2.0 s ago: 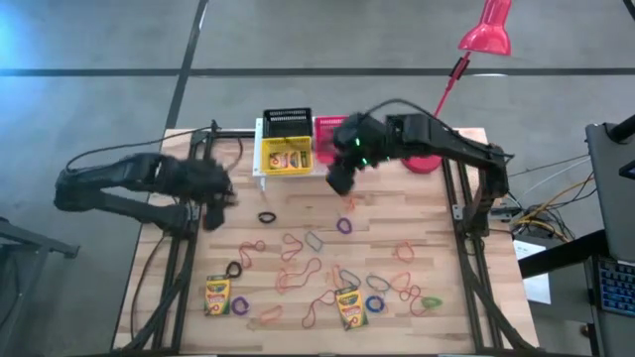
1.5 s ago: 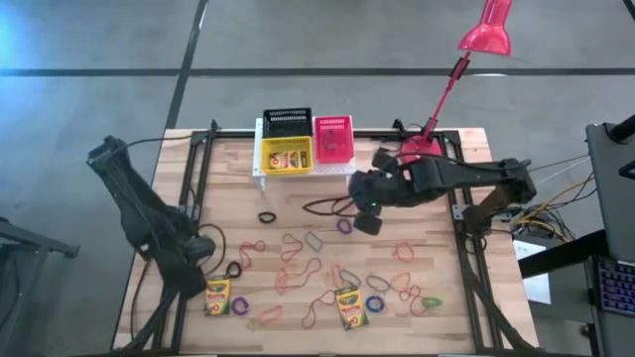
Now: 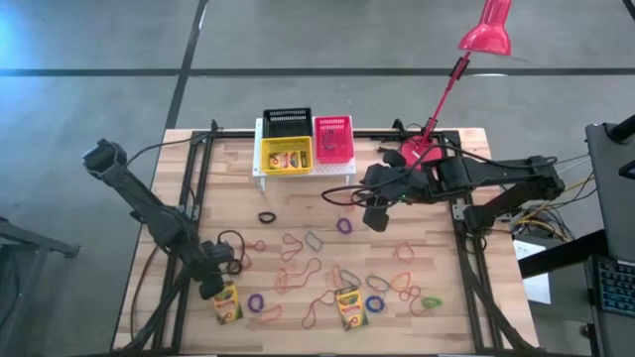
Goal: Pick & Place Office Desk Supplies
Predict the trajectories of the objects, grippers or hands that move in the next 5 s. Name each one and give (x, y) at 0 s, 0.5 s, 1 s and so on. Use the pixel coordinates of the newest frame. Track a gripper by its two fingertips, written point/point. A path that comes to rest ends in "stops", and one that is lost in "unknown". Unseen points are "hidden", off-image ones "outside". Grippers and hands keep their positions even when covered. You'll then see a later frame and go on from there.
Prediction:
yellow crayon box: (225, 302) (236, 289) (246, 278) (260, 297) (259, 297) (259, 297) (259, 297) (267, 280) (278, 260) (285, 245) (281, 249)
purple hair tie: (256, 302) (264, 295) (266, 295) (266, 295) hidden hidden hidden hidden hidden (267, 294) (267, 294)
robot's left gripper: (222, 284)/(222, 284) (236, 281)/(236, 281) (247, 270)/(247, 270) (246, 272)/(246, 272) (236, 281)/(236, 281) (245, 278)/(245, 278) (250, 283)/(250, 283) (249, 289)/(249, 289) (261, 256)/(262, 266) (271, 230)/(275, 253) (280, 242)/(279, 253)
robot's right gripper: (357, 194)/(360, 184) (337, 224)/(337, 214) (300, 267)/(298, 254) (279, 294)/(274, 280) (275, 315)/(265, 303) (270, 313)/(261, 302) (268, 312)/(263, 305) (271, 297)/(271, 297) (291, 269)/(291, 269) (295, 245)/(295, 245) (282, 247)/(282, 247)

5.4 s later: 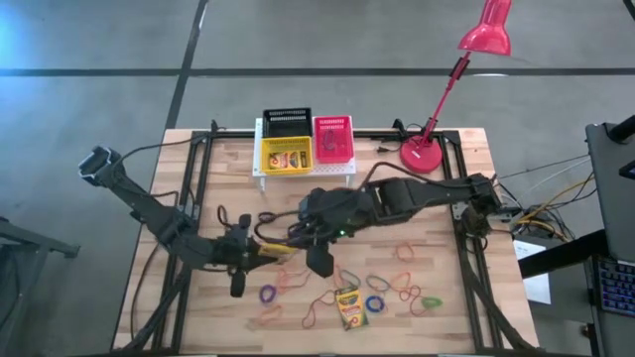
yellow crayon box: (278, 252) (269, 253) (269, 252) (268, 256) (271, 250) (286, 223) (285, 148) (285, 152) stops
robot's left gripper: (278, 256)/(278, 259) (268, 259)/(268, 262) (268, 260)/(268, 263) (267, 262)/(267, 265) (267, 261)/(267, 265) (266, 231)/(267, 244) (248, 176)/(255, 184) (245, 163)/(251, 171) (249, 169)/(254, 176) stops
robot's right gripper: (290, 247)/(291, 239) (275, 265)/(276, 248) (277, 258)/(278, 247) (274, 270)/(275, 248) (273, 257)/(273, 251) (295, 219)/(295, 217) (293, 148)/(294, 147) (290, 149)/(291, 149) (289, 153)/(292, 153) stops

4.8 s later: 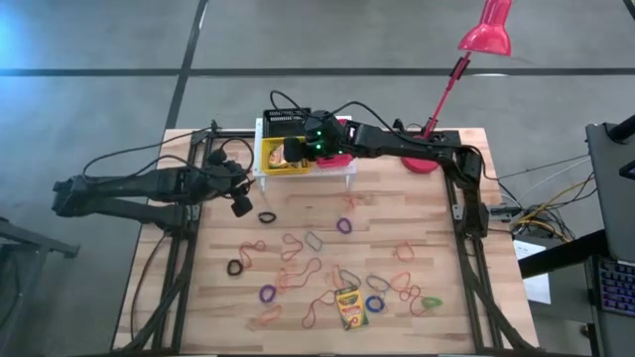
purple hair tie: (344, 226) (344, 226) (344, 226) (344, 226) (344, 226) (344, 226) (342, 225) (332, 218) (306, 212) (296, 209) (292, 190)
robot's left gripper: (251, 172)/(255, 180) (251, 172)/(255, 180) (251, 172)/(256, 180) (253, 176)/(257, 184) (254, 179)/(258, 186) (257, 189)/(260, 197) (258, 192)/(261, 199) (272, 194)/(274, 201) (295, 203)/(293, 215) (295, 210)/(293, 215) (287, 184)/(287, 185)
robot's right gripper: (284, 153)/(292, 153) (289, 153)/(296, 152) (297, 131)/(305, 125) (337, 188)/(342, 179) (360, 225)/(366, 217) (348, 229)/(355, 221) (341, 228)/(343, 226) (332, 222)/(332, 221) (298, 211)/(298, 210) (295, 211)/(295, 210) (316, 204)/(319, 195)

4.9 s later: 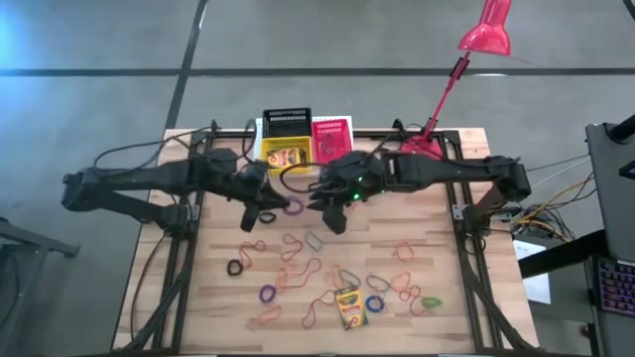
purple hair tie: (293, 206) (291, 123) (284, 124) (281, 128) stops
orange rubber band: (400, 282) (400, 282) (400, 282) (400, 282) (400, 282) (400, 282) (400, 282) (400, 282) hidden hidden (332, 142)
robot's left gripper: (289, 201)/(289, 202) (284, 119)/(284, 120) (276, 121)/(277, 122) (271, 112)/(278, 117) (259, 113)/(265, 120) (255, 155)/(259, 162) (257, 163)/(261, 170) (258, 162)/(262, 169) (259, 170)/(262, 176) stops
robot's right gripper: (310, 208)/(311, 201) (325, 188)/(330, 179) (327, 196)/(331, 188) (331, 198)/(336, 191) (370, 241)/(376, 236) (388, 284)/(398, 277) (399, 279)/(411, 273) (404, 275)/(407, 273) (385, 270)/(385, 270) (343, 171)/(343, 171) (338, 133)/(338, 133)

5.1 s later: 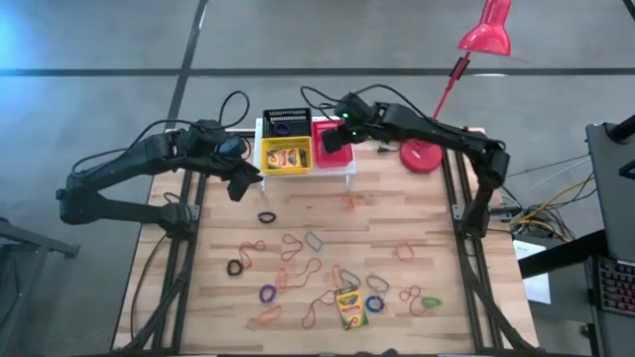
red rubber band: (404, 252) (404, 252) (404, 252) (404, 252) (404, 252) hidden hidden hidden hidden (329, 152) (329, 153)
robot's left gripper: (259, 172)/(262, 179) (259, 174)/(262, 181) (259, 175)/(262, 183) (260, 178)/(262, 186) (260, 176)/(263, 183) (261, 174)/(264, 180) (262, 173)/(265, 179) (262, 174)/(266, 179) (250, 183)/(254, 188) (244, 197)/(249, 203) (231, 243)/(236, 249)
robot's right gripper: (340, 134)/(340, 134) (337, 131)/(345, 127) (369, 209)/(378, 203) (399, 253)/(411, 246) (401, 249)/(409, 244) (408, 246)/(408, 246) (365, 220)/(365, 220) (331, 151)/(331, 151) (331, 145)/(331, 145) (330, 141)/(337, 133) (351, 143)/(360, 132)

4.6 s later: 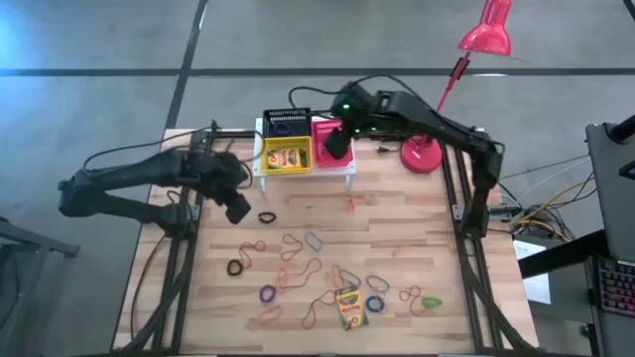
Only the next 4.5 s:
black hair tie: (234, 267) (234, 267) (234, 267) (234, 267) (234, 267) (238, 256) (280, 134) (287, 126) stops
robot's left gripper: (246, 204)/(250, 210) (229, 247)/(234, 253) (229, 255)/(236, 258) (230, 258)/(235, 261) (229, 262)/(231, 264) (244, 244)/(244, 245) (285, 122)/(285, 122) (292, 119)/(292, 119) (290, 111)/(298, 117) (271, 123)/(278, 131)
robot's right gripper: (332, 138)/(340, 129) (356, 148)/(365, 137) (354, 170)/(362, 160) (353, 168)/(361, 158) (351, 165)/(360, 155) (356, 161)/(365, 151) (355, 149)/(365, 140) (357, 145)/(367, 136) (356, 148)/(366, 139) (354, 194)/(362, 185)

